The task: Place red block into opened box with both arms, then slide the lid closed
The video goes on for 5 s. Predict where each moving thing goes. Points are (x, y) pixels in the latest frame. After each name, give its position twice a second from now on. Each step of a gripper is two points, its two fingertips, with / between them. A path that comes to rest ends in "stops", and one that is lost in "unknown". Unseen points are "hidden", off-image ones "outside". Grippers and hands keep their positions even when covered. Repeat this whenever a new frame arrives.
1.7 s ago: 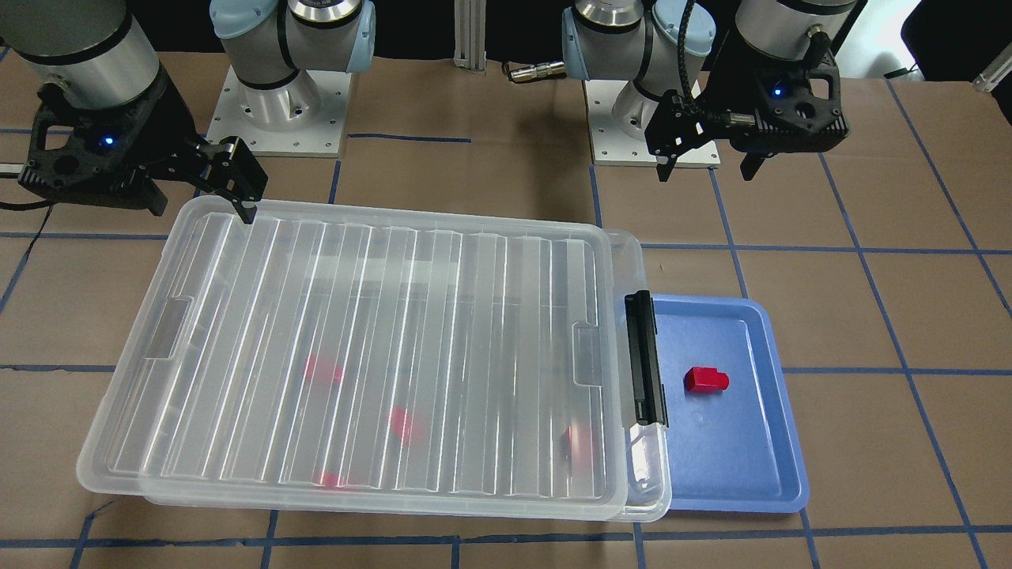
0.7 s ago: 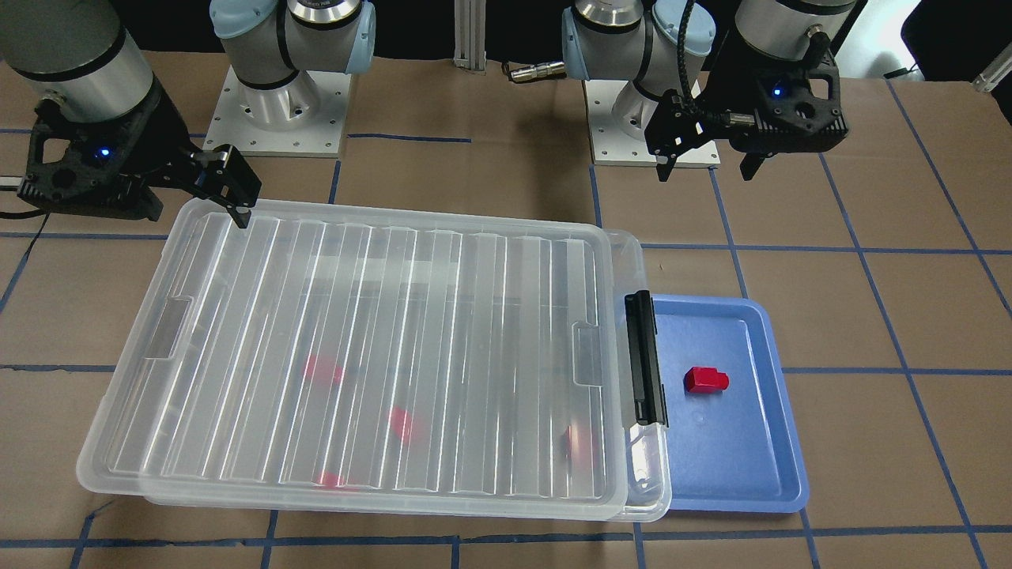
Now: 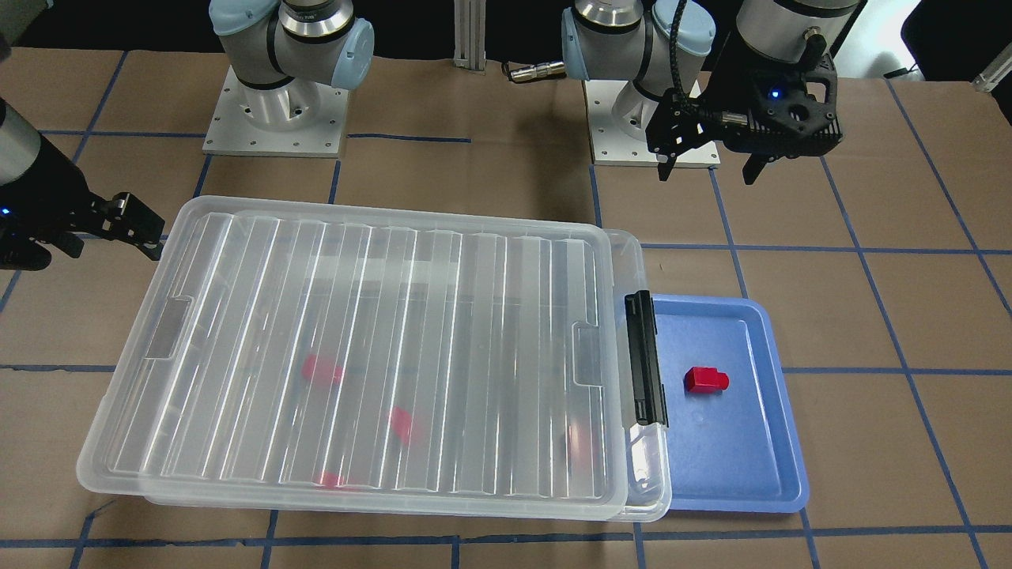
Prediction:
red block: (705, 379) (705, 379) (705, 379) (705, 379) (705, 379) (705, 379) (705, 379) (705, 379) (705, 379) (707, 366) (709, 351)
clear ribbed plastic lid: (372, 356) (365, 356) (357, 356) (334, 354) (282, 349) (251, 347) (234, 346) stops
robot's left gripper: (742, 181)/(664, 176) (747, 205)/(669, 178) (739, 222)/(682, 173) (779, 241)/(746, 180) (798, 258)/(767, 196) (777, 313)/(755, 251) (740, 371)/(728, 313) (719, 397)/(711, 343) (706, 400)/(701, 349) (704, 397)/(702, 370) (713, 382)/(712, 361)
robot's right gripper: (159, 253)/(85, 250) (165, 275)/(95, 272) (168, 282)/(99, 279) (137, 286)/(63, 287) (84, 278)/(9, 279) (55, 270)/outside (31, 262)/outside outside (55, 219)/outside (192, 207)/(112, 191) (246, 205)/(166, 190)

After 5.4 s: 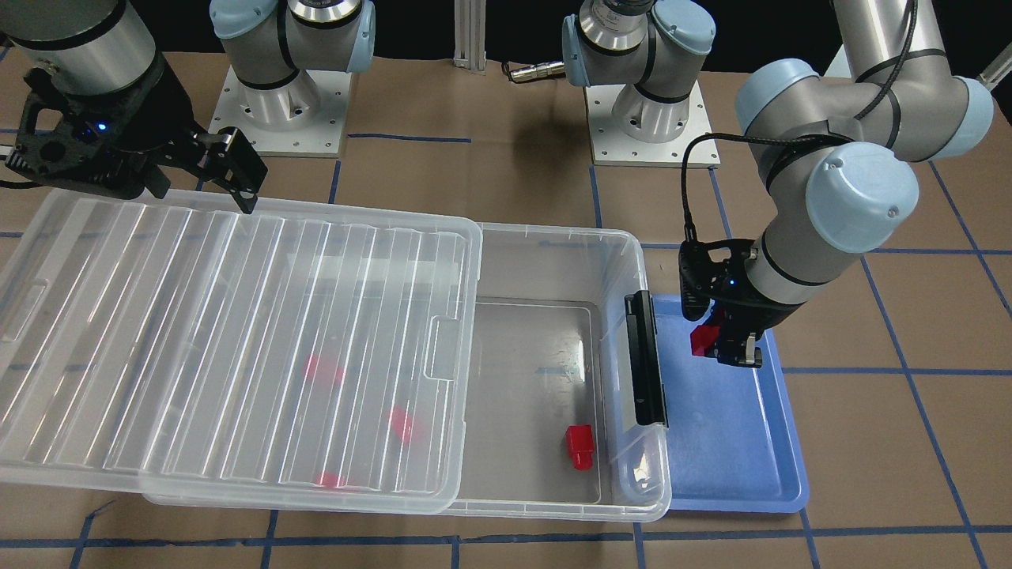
red block: (710, 340) (648, 346) (586, 352) (542, 357) (542, 363) stops
robot's left gripper: (708, 353)/(706, 330) (635, 329)/(629, 305) (561, 346)/(556, 324) (541, 371)/(537, 350) (539, 377)/(536, 357) (542, 386)/(535, 347) (560, 357)/(546, 303) (590, 291)/(557, 237) (659, 259)/(592, 223) (681, 225)/(602, 213) (707, 204)/(626, 201)
robot's right gripper: (249, 206)/(169, 192) (251, 206)/(171, 192) (251, 206)/(172, 192) (252, 206)/(173, 192) (257, 206)/(179, 192) (251, 210)/(173, 196) (173, 216)/(91, 206) (0, 227)/outside outside outside (22, 271)/outside

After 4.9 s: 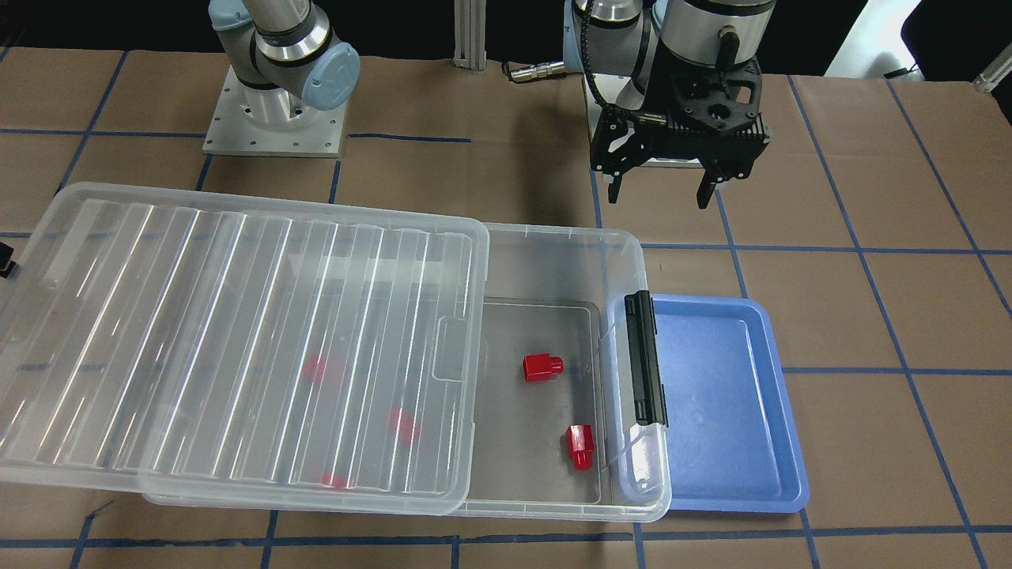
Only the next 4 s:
clear ribbed plastic lid: (236, 346) (267, 348) (298, 349) (332, 353) (359, 356) (368, 356) stops
robot's left gripper: (697, 206)/(617, 201) (719, 203)/(639, 201) (708, 204)/(631, 198) stops
robot's right gripper: (10, 273)/outside (47, 268)/outside (79, 275)/(12, 272) (113, 280)/(45, 280) (137, 283)/(67, 281) (151, 284)/(80, 284) (142, 280)/(66, 279) (179, 260)/(100, 250) (237, 226)/(158, 212)

